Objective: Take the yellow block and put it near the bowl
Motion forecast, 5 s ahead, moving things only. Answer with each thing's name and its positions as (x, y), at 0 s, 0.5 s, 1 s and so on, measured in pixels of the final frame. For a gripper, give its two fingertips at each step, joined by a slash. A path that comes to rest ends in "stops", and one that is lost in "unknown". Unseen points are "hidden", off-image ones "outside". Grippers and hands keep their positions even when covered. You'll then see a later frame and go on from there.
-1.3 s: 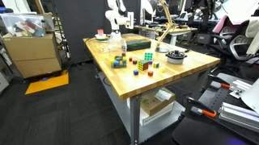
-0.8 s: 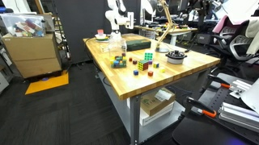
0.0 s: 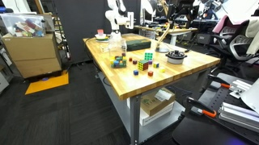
gripper: (186, 29)/(172, 29) (183, 35)/(170, 36) (174, 45)/(161, 47) (173, 45)/(160, 47) (171, 50)/(159, 52) (171, 58)/(160, 60) (170, 58)/(159, 61) (169, 60)/(157, 62) (167, 62)/(156, 64) (168, 65)/(157, 67) (167, 66)/(156, 68)

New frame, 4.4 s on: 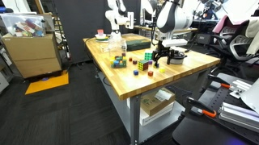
yellow block: (162, 70) (162, 70) (162, 70) (163, 70) (162, 69) (161, 68) (164, 63) (164, 57) (162, 57) (161, 59) (160, 61)
gripper: (168, 64)/(157, 66) (167, 66)/(157, 68) (166, 67)/(157, 69) (163, 68)/(160, 69) (162, 68)/(160, 68) (161, 66)/(159, 67) (164, 62)/(162, 63) (163, 55)/(161, 56) (162, 54)/(160, 54) (162, 58)/(160, 58) (162, 59)/(157, 59)

